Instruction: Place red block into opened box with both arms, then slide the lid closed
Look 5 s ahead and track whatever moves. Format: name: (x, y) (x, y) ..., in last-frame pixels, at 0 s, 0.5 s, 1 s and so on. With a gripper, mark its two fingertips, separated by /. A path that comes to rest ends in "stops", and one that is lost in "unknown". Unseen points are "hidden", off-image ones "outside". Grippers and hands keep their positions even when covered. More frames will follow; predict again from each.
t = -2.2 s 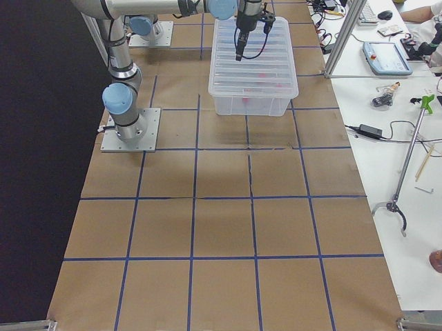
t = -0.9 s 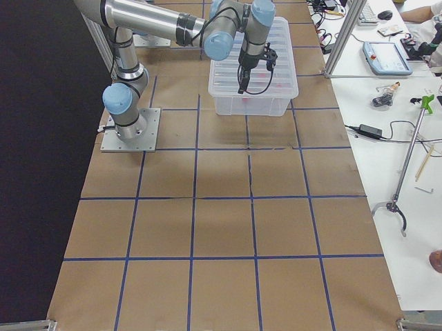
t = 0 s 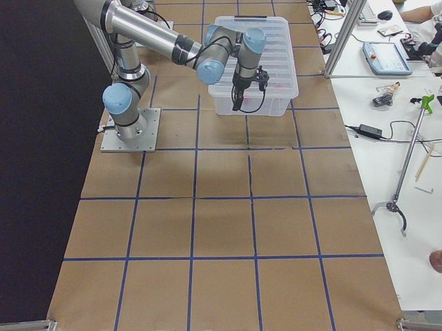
clear plastic lid: (253, 56) (255, 64) (254, 79) (253, 87) (253, 89) stops
robot's left gripper: outside outside outside outside outside outside (253, 13)/(239, 12) (251, 24)/(238, 23) (248, 27)/(239, 26) (248, 23)/(243, 23) (248, 6)/(242, 6)
robot's right gripper: (235, 94)/(234, 110) (238, 104)/(239, 119) (236, 124)/(236, 140) (233, 135)/(232, 152) (236, 133)/(234, 150) (243, 106)/(238, 122) (248, 67)/(242, 81) (246, 42)/(241, 55) stops

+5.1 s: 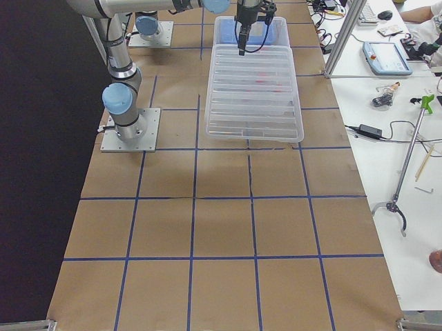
clear plastic lid: (253, 92) (253, 92) (253, 92) (253, 92) (253, 92) (253, 92) (253, 92) (253, 92) (253, 91) (253, 80) (253, 68)
robot's left gripper: (247, 3)/(242, 3) (246, 17)/(240, 17) (244, 41)/(238, 40) (243, 51)/(238, 51) (248, 49)/(235, 48) (245, 25)/(229, 23) (239, 2)/(224, 4) outside outside stops
robot's right gripper: (246, 42)/(242, 55) (246, 42)/(242, 56) (246, 42)/(242, 56) (247, 45)/(243, 58) (248, 50)/(245, 64) (249, 86)/(247, 103) (243, 142)/(241, 161) (237, 151)/(234, 170) (240, 139)/(237, 158) (237, 124)/(236, 141) (238, 109)/(237, 126)

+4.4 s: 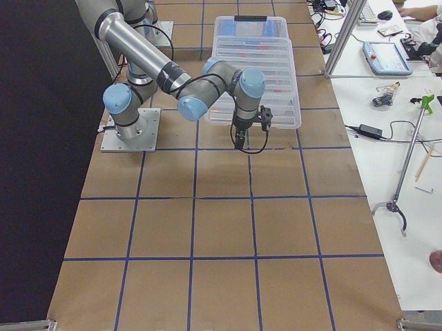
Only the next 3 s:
clear plastic lid: (253, 81) (253, 70) (253, 63) (253, 60) (253, 57) stops
robot's right gripper: (237, 126)/(236, 144) (237, 110)/(237, 127) (238, 100)/(238, 116) (239, 92)/(239, 107) (242, 62)/(240, 77) (243, 51)/(241, 64) (243, 50)/(240, 63)

